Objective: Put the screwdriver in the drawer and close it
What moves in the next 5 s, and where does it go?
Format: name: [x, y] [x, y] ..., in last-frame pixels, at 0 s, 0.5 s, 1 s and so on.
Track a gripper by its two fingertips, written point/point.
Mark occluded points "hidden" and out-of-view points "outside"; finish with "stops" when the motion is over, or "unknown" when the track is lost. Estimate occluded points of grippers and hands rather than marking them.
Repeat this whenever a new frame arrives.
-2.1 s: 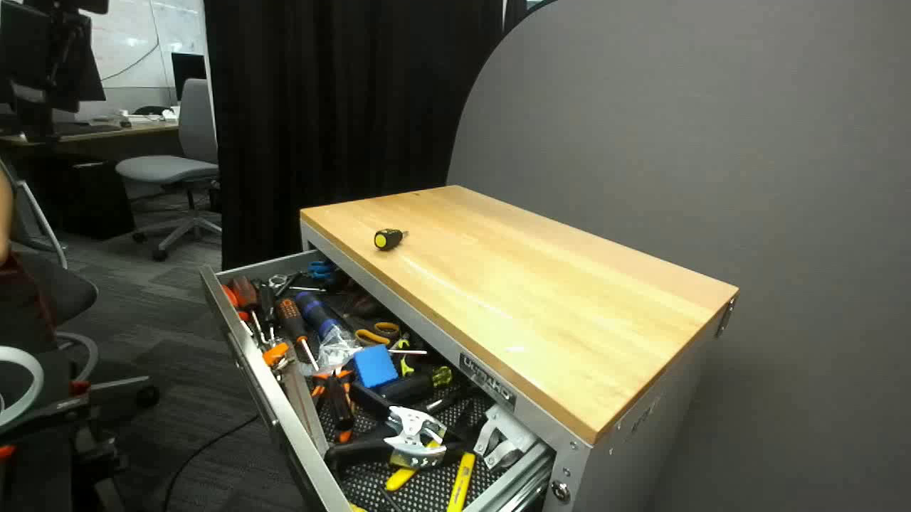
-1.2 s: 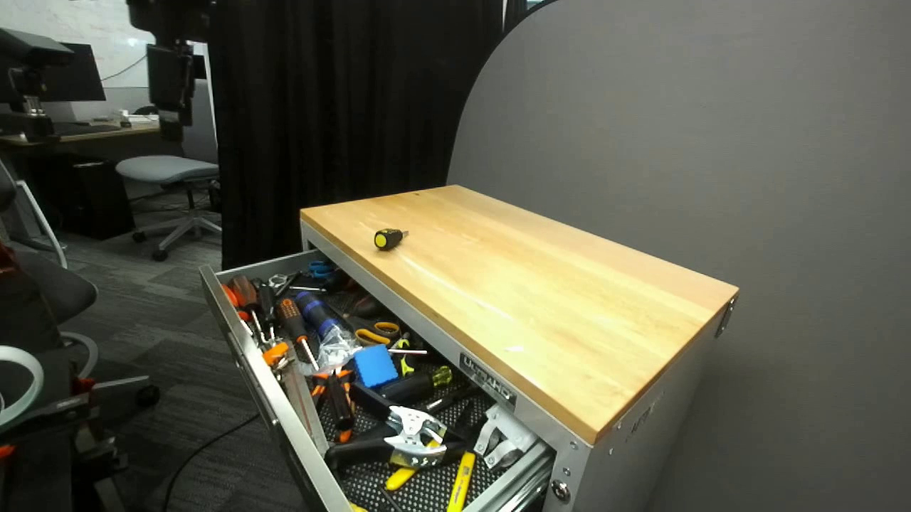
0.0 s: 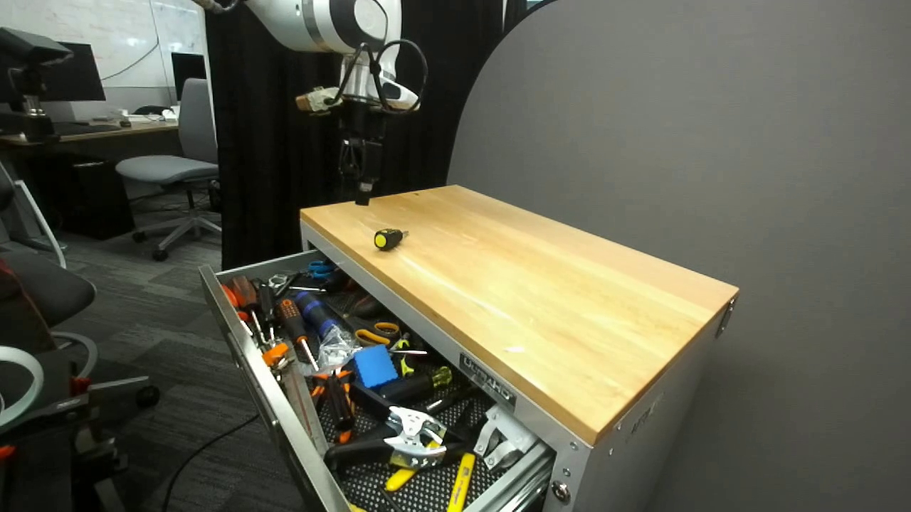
stubby black and yellow screwdriver: [390, 239] [390, 239] [390, 239] [390, 239] [390, 239] [391, 239] [384, 245] [370, 257] [338, 283] [305, 311] [285, 327]
gripper: [364, 205]/[350, 199] [377, 212]/[359, 208] [391, 218]/[372, 214] [394, 222]/[374, 218] [400, 236]/[384, 232] [392, 247]/[383, 244] [397, 241]/[390, 239] [368, 262]/[369, 259] [322, 291]/[329, 287] [286, 311]/[297, 304] [267, 309]/[291, 296]

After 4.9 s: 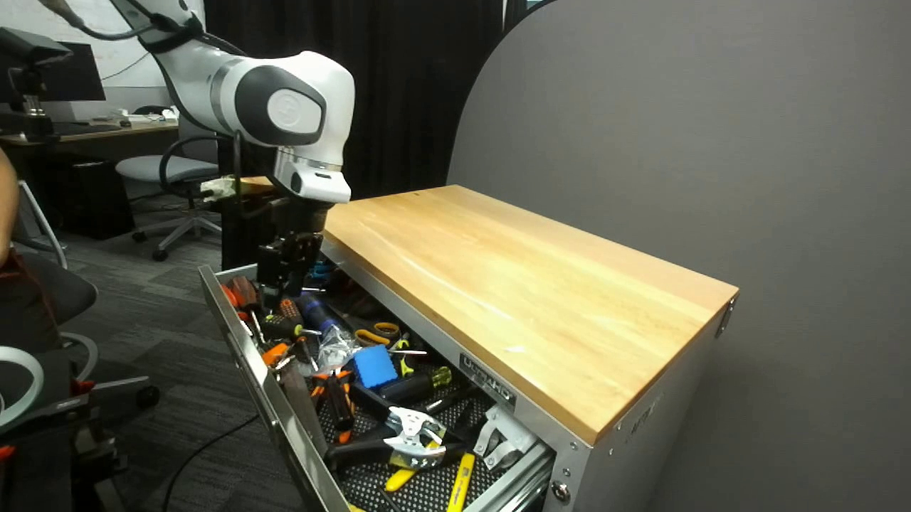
stubby black and yellow screwdriver: [285, 327] [285, 327] [285, 327] [285, 327] [290, 326] [305, 320] [337, 309] [357, 303] hidden hidden hidden
metal tool drawer: [379, 387] [379, 387] [379, 387] [379, 387] [383, 387] [391, 387] [404, 387] [415, 385] stops
gripper: [275, 308]/[294, 297] [229, 312]/[256, 296] [173, 345]/[196, 321] [174, 361]/[190, 343] [218, 340]/[220, 338] [238, 332]/[240, 331] [281, 317]/[282, 315] [311, 305]/[313, 304] [320, 300]/[321, 299] [312, 285]/[313, 284] [301, 285]/[301, 283]

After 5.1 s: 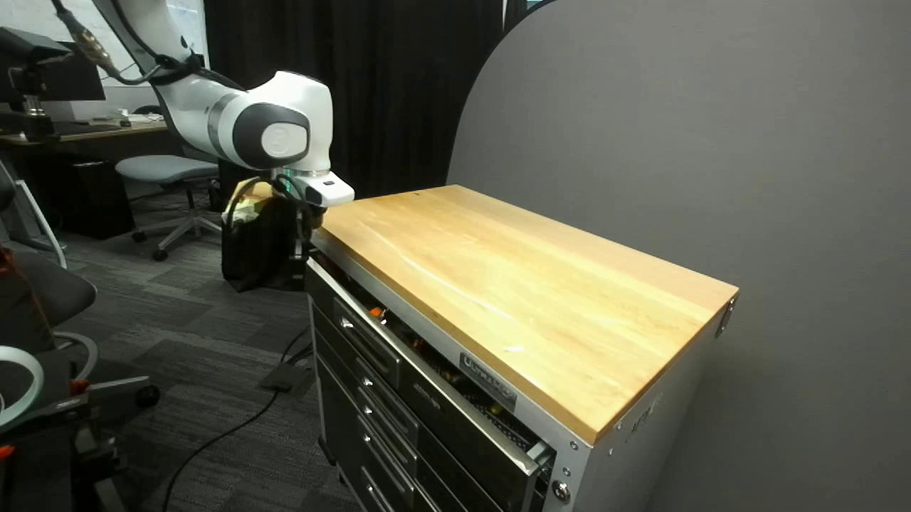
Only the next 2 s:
gripper: [299, 288]/[299, 286] [309, 299]/[308, 298] [324, 281]/[323, 280] [321, 288]/[316, 283] [321, 231]/[300, 225]

